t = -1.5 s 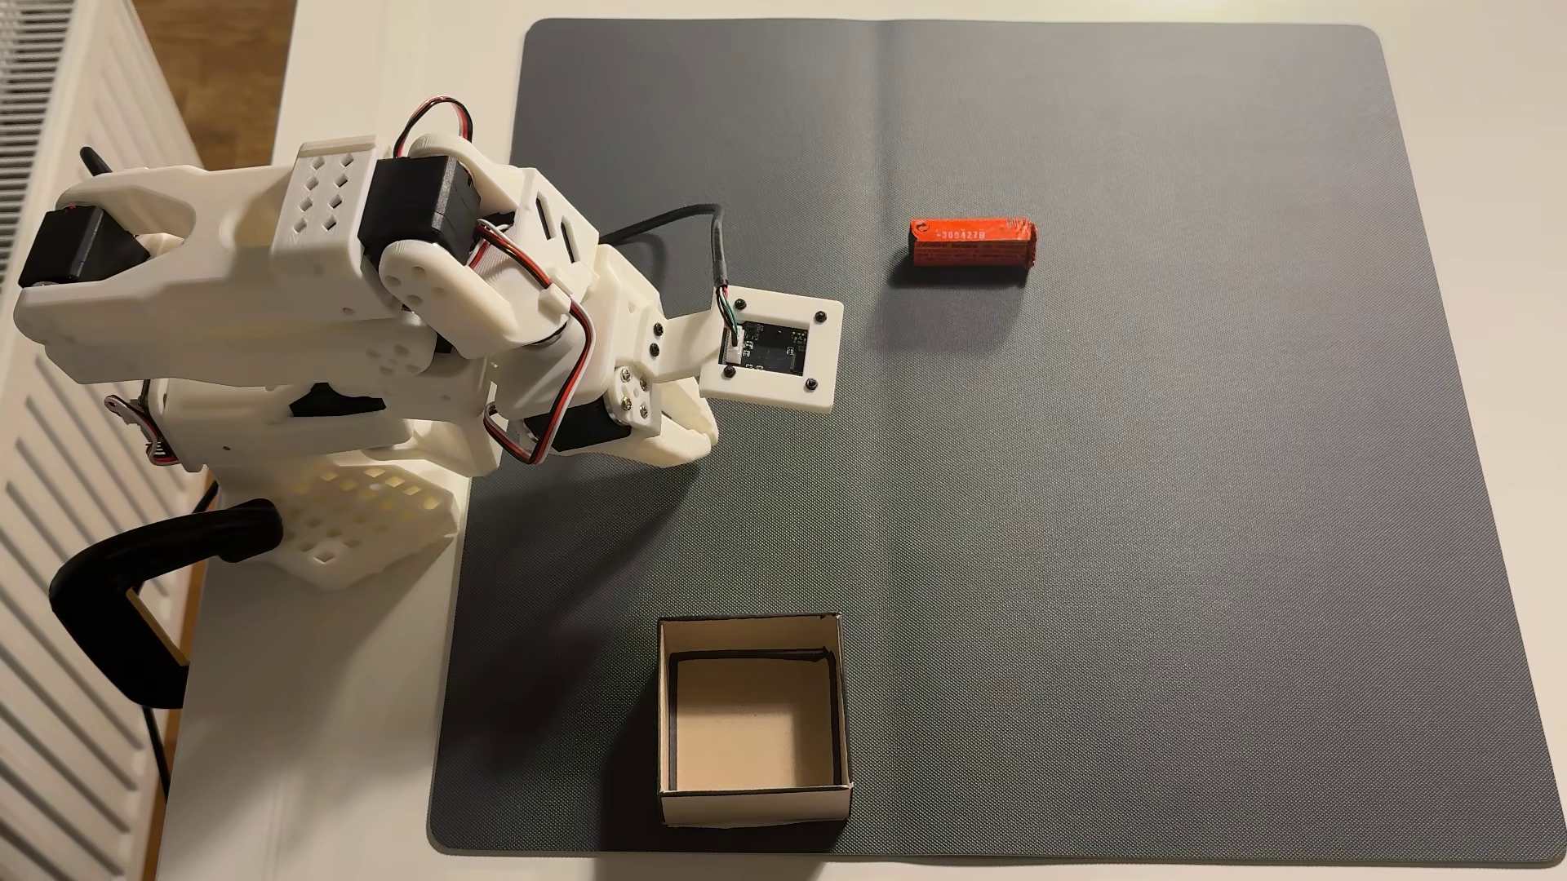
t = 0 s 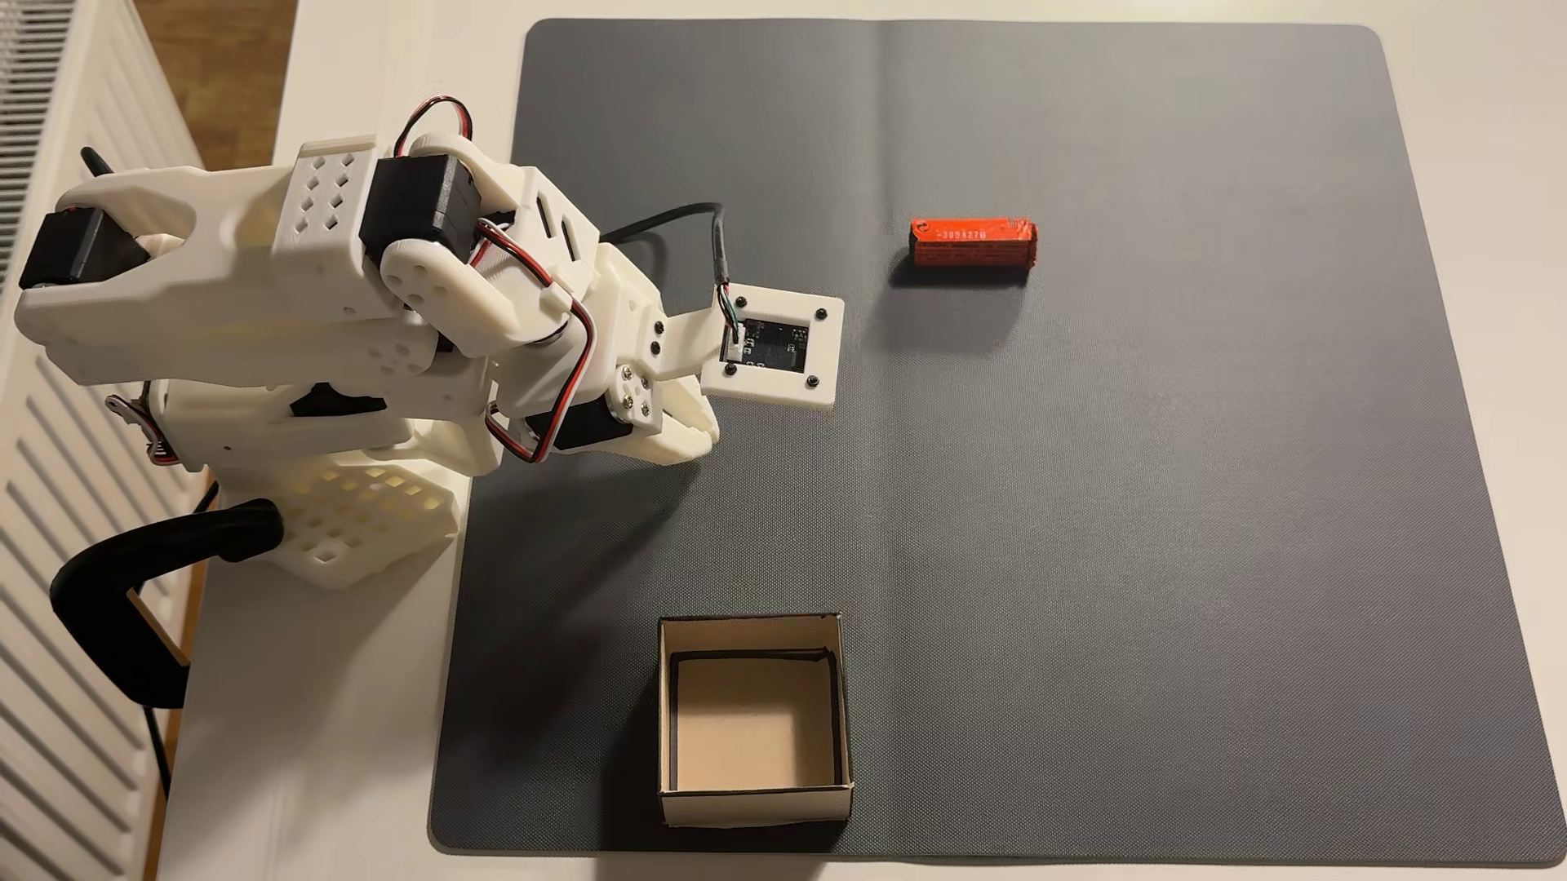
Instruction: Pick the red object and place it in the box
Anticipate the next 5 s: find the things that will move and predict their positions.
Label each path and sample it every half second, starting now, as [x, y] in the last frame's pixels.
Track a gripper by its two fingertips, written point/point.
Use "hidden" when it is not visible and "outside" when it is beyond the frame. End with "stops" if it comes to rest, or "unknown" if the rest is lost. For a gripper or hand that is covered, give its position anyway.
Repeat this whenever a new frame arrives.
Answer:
red rectangular pack: [972, 242] [972, 242] [972, 242] [972, 242] [972, 242] [972, 242] [972, 242] [972, 242] [974, 238] [978, 229] [1000, 183]
gripper: [750, 466]/[750, 466] [882, 233]/[882, 233] [896, 149]/[896, 149] [986, 149]/[910, 184] [1000, 210]/[901, 244] [998, 199]/[901, 233] [1010, 204]/[913, 237] [1007, 202]/[910, 235] [1015, 205]/[957, 225] [1027, 237]/[1002, 247] [1046, 180]/[1021, 193]

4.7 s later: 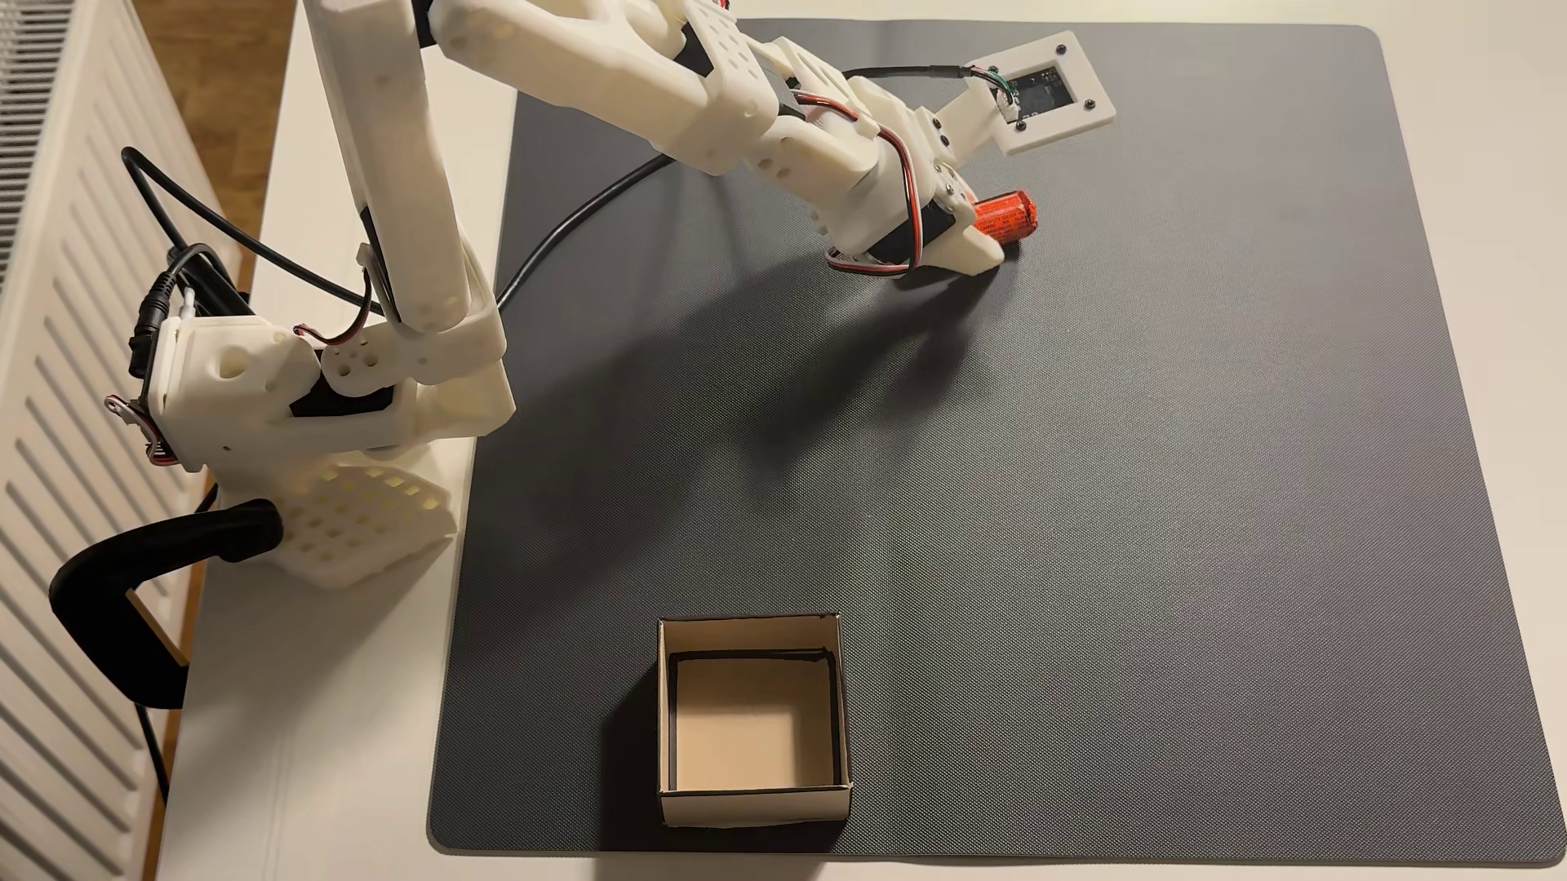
red rectangular pack: [979, 225] [1014, 154] [906, 436] [773, 564] [764, 612] [775, 739] stops
gripper: [1027, 239]/[1002, 249] [1073, 165]/[1047, 184] [948, 449]/[928, 465] [799, 584]/[781, 593] [797, 590]/[777, 600] [803, 586]/[768, 602] [900, 313]/[900, 313] [872, 375]/[872, 375] [756, 452]/[756, 452] [749, 467]/[749, 467] [752, 446]/[752, 446]

